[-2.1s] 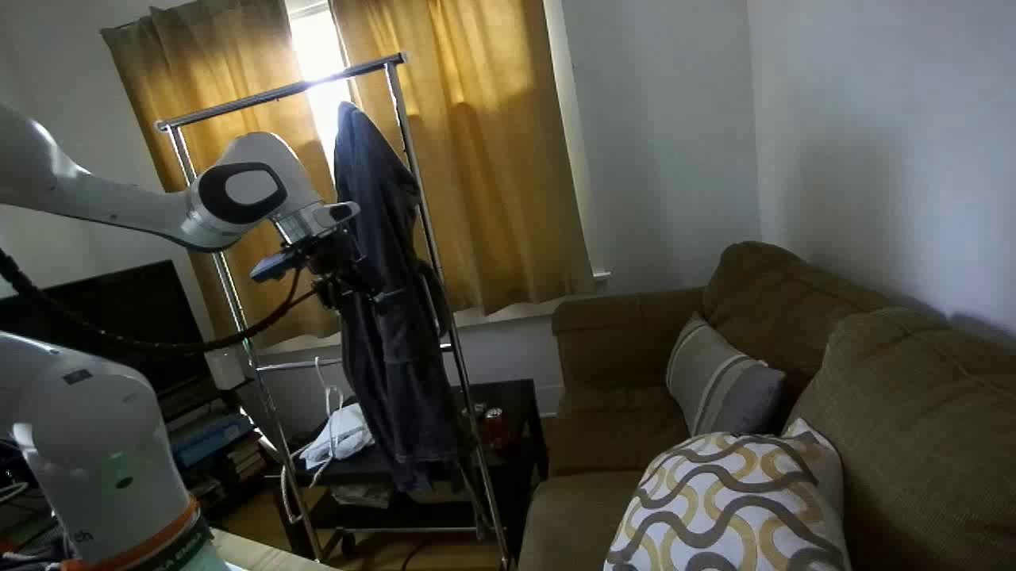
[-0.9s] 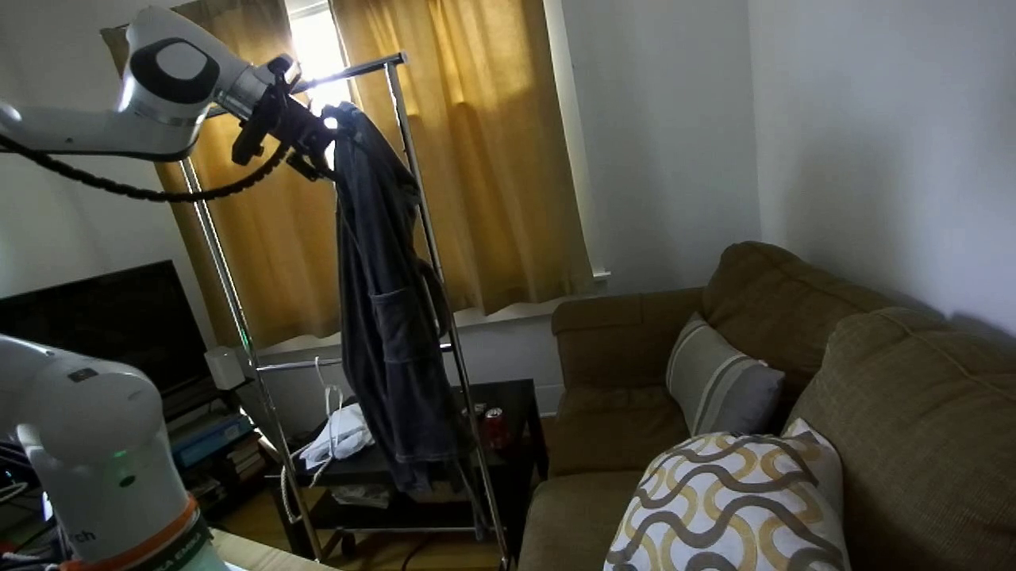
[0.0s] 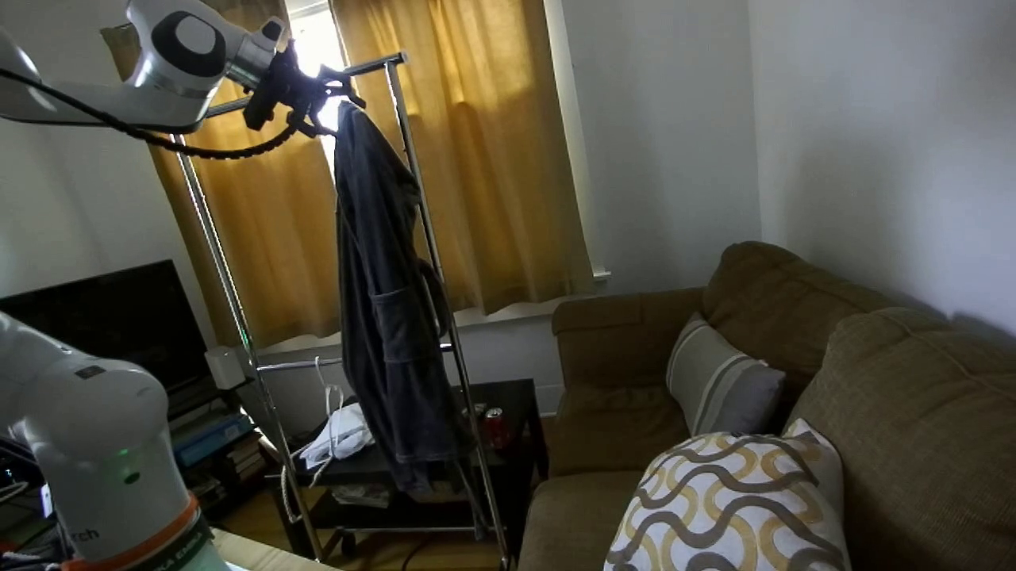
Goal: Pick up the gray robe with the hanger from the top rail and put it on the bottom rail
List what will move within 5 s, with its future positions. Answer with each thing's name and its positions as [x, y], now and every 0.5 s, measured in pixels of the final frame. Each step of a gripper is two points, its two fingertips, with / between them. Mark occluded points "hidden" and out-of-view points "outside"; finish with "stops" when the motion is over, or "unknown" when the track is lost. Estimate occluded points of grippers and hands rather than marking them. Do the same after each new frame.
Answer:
gray robe with hanger: [392, 308] [392, 308] [392, 308] [392, 308] [392, 308] [388, 307] [382, 306] [379, 301] [367, 289] [351, 274] [333, 268]
gripper: [364, 104]/[343, 135] [360, 78]/[334, 101] [358, 99]/[325, 111] [370, 110]/[338, 126] [367, 131]/[341, 139] [354, 129]/[346, 131] [345, 124]/[342, 125] [332, 113]/[329, 113] [318, 93]/[315, 93] [304, 73]/[301, 74] [274, 52]/[270, 54]

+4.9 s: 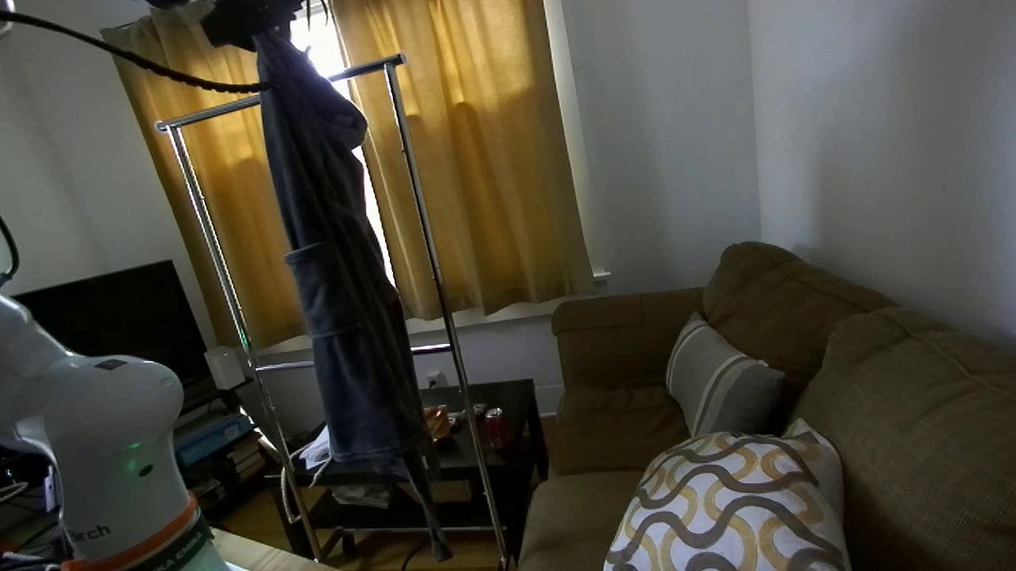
gray robe with hanger: [338, 266] [319, 272] [317, 310] [332, 362] [345, 400] [355, 428] [360, 462] [359, 487] [364, 497] [371, 502] [385, 496]
gripper: [282, 57]/[279, 59] [260, 48]/[257, 50] [268, 69]/[265, 71] [297, 134]/[294, 136] [317, 187]/[313, 188] [323, 198]/[319, 200] [331, 285]/[327, 286] [326, 336]/[323, 336] [341, 361]/[338, 360] [348, 378]/[345, 377] [369, 378]/[366, 378]

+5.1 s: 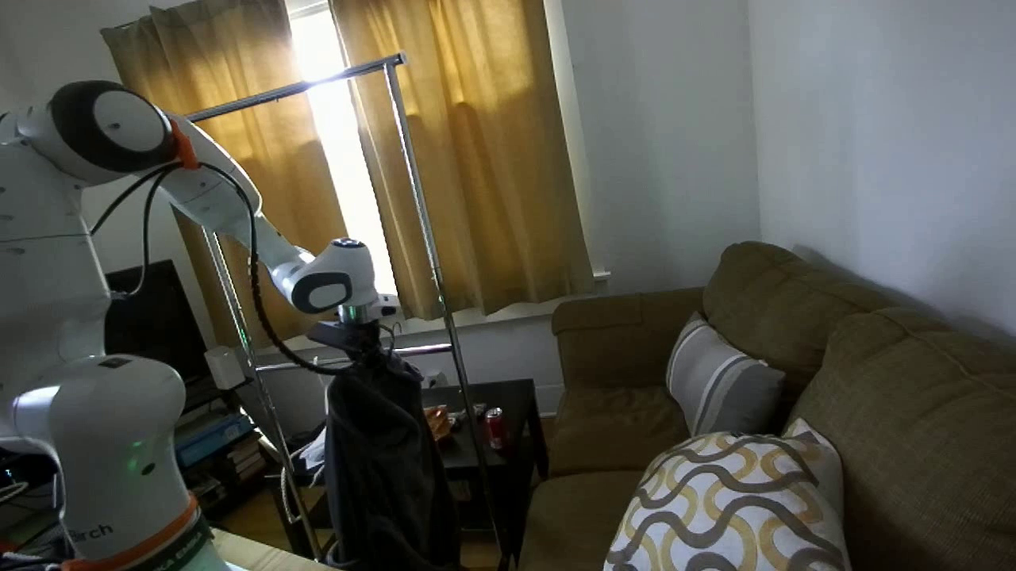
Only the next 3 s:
gray robe with hanger: [387, 495] [396, 495] [405, 496] [413, 501] [421, 507] [427, 504] [433, 499]
gripper: [372, 379]/[369, 378] [383, 388]/[381, 388] [392, 386]/[390, 385] [398, 392]/[396, 391] [405, 402]/[396, 400] [413, 391]/[388, 386] [408, 371]/[377, 372]

